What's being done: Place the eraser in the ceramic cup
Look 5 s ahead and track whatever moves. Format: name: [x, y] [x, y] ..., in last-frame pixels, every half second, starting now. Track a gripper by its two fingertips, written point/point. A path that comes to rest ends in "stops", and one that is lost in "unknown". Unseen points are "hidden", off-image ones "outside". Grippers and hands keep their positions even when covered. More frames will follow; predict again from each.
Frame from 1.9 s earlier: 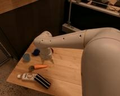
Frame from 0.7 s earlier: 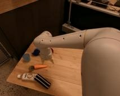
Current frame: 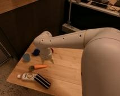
black eraser with white stripes: [43, 81] [43, 81] [43, 81] [43, 81] [43, 81] [43, 81] [43, 81] [43, 81] [43, 81] [42, 80] [39, 76]
robot's right gripper: [42, 63]/[53, 62] [42, 63]/[53, 62] [40, 64]/[52, 61] [38, 72]/[49, 65] [38, 85]/[47, 74] [37, 86]/[46, 75] [35, 82]/[44, 73] [33, 81]/[41, 72] [34, 79]/[39, 74] [36, 75]/[36, 74] [33, 71]/[34, 71]

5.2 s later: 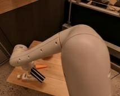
black eraser with white stripes: [37, 75] [34, 66] [30, 59] [26, 53] [26, 53] [25, 53] [25, 54] [24, 52] stops
robot's right gripper: [32, 69]/[32, 69] [29, 62]/[30, 61] [25, 54]/[25, 53] [21, 48]/[22, 47] [21, 44]/[21, 44] [21, 46]/[21, 45] [20, 47]/[20, 47] [19, 45]/[20, 45] stops

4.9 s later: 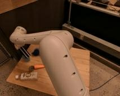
black eraser with white stripes: [24, 52] [24, 52] [23, 52] [23, 53] [22, 53] [22, 53] [23, 53] [23, 54] [24, 54] [26, 54] [25, 54]
robot's right gripper: [19, 45]/[20, 45] [18, 45]/[19, 45] [18, 45]/[18, 44] [17, 46]/[18, 45] [16, 47]/[17, 46] [16, 47]/[17, 47] [17, 47]/[18, 47] [18, 48]/[18, 47] [16, 50]/[22, 45] [16, 52]/[26, 44] [17, 52]/[28, 45]

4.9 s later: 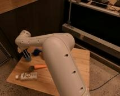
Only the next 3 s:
black eraser with white stripes: [26, 54] [21, 55] hidden hidden hidden hidden hidden
light blue ceramic cup: [28, 58] [23, 52] hidden hidden hidden hidden hidden
robot's right gripper: [17, 52]/[28, 45] [18, 52]/[29, 44] [19, 50]/[30, 43] [22, 47]/[34, 41] [24, 47]/[36, 41] stops

